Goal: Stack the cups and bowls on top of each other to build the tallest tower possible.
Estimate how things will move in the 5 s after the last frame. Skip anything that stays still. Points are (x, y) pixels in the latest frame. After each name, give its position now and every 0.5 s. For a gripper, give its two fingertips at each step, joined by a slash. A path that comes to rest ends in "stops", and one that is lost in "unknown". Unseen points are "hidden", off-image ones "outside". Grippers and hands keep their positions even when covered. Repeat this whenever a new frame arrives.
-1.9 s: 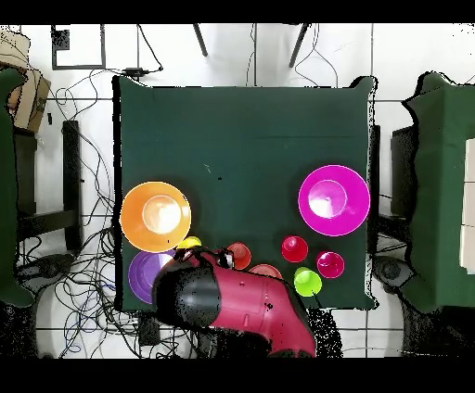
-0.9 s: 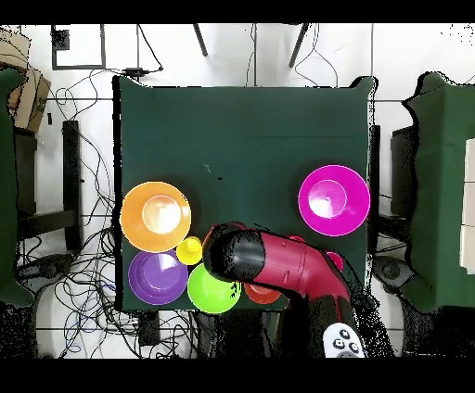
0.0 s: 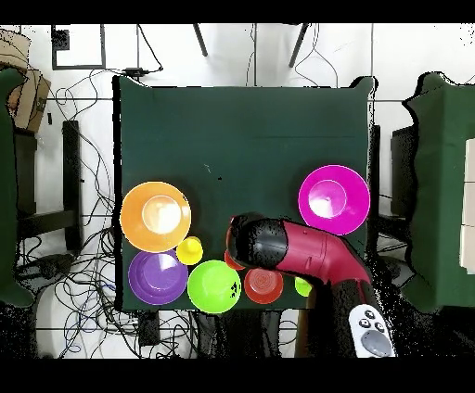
gripper: (251, 222)/(266, 224) (252, 219)/(268, 220) (250, 218)/(266, 219) (246, 215)/(262, 217) (237, 213)/(253, 214) (228, 210)/(244, 210) (221, 211)/(236, 211) (219, 219)/(235, 218) (225, 227)/(240, 227) (234, 235)/(249, 236) (241, 239)/(257, 240)

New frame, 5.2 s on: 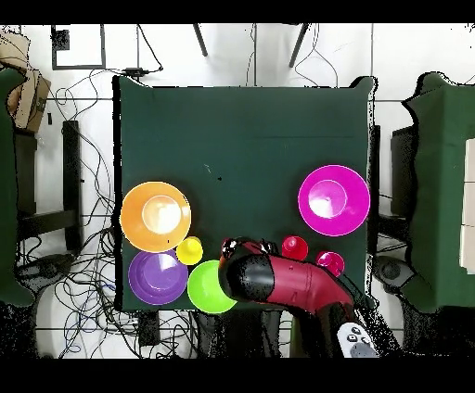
gripper: (242, 240)/(257, 241) (238, 246)/(253, 247) (232, 255)/(247, 256) (226, 267)/(241, 268) (224, 271)/(239, 272) (227, 272)/(241, 274) (227, 277)/(242, 278) (227, 280)/(242, 281) (227, 286)/(242, 286) (231, 289)/(245, 289) (235, 290)/(249, 289)

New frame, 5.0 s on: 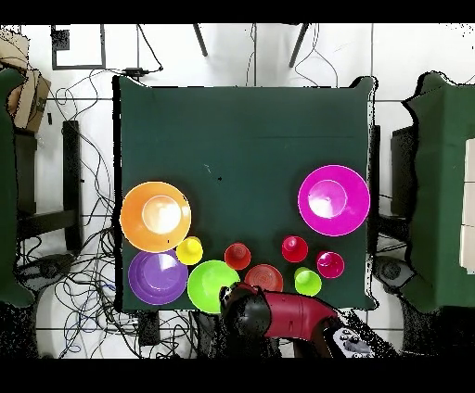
green bowl: (215, 286) (215, 286) (215, 286) (215, 286) (215, 286) (215, 286) (215, 286) (216, 289) (216, 289) (221, 285) (229, 275)
red ribbed cup: (237, 256) (237, 256) (237, 256) (237, 256) (237, 256) (237, 256) (237, 256) (237, 256) (237, 256) (241, 251) (251, 240)
gripper: (235, 290)/(249, 289) (235, 288)/(249, 287) (232, 287)/(246, 286) (232, 290)/(246, 290) (233, 291)/(246, 291) (233, 288)/(246, 288) (237, 289)/(247, 289) (242, 288)/(242, 288) (243, 288)/(243, 288) (247, 282)/(247, 282) (254, 279)/(254, 279)

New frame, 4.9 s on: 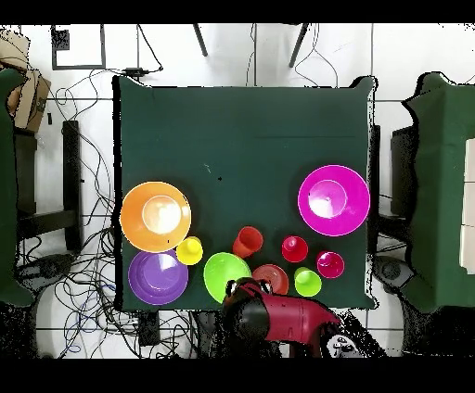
green bowl: (228, 278) (233, 269) (232, 262) (227, 254) (225, 244) (225, 236) (224, 228) (224, 221) (234, 208) (249, 197) (263, 194)
red ribbed cup: (248, 242) (260, 235) (269, 234) (272, 237) (272, 237) (272, 237) hidden hidden hidden (272, 238) (271, 239)
gripper: (252, 280)/(252, 280) (256, 276)/(256, 276) (250, 268)/(250, 268) (245, 257)/(245, 257) (249, 237)/(249, 237) (251, 224)/(251, 224) (247, 213)/(247, 213) (246, 212)/(246, 212) (246, 206)/(246, 206) (241, 192)/(241, 192) (234, 183)/(234, 183)

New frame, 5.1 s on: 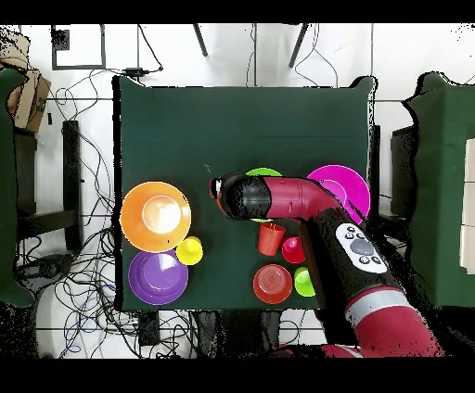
gripper: (231, 182)/(231, 182) (222, 181)/(237, 180) (236, 175)/(251, 175) (257, 176)/(272, 176) (259, 182)/(273, 181) (262, 183)/(276, 183) (271, 182)/(286, 182) (279, 179)/(294, 179) (288, 173)/(303, 172) (301, 173)/(316, 174) (305, 171)/(320, 172)

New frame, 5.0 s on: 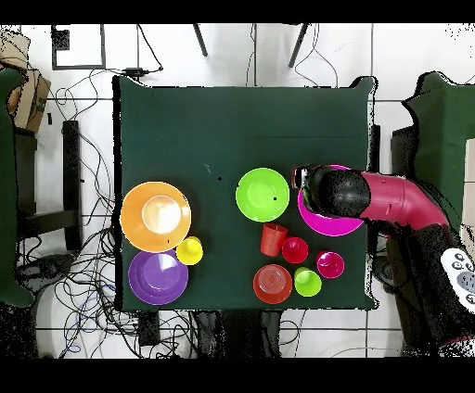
gripper: (305, 171)/(320, 172) (301, 173)/(315, 173) (297, 175)/(311, 175) (304, 174)/(304, 174) (306, 174)/(306, 174) (301, 172)/(315, 172) (299, 173)/(314, 172) stops

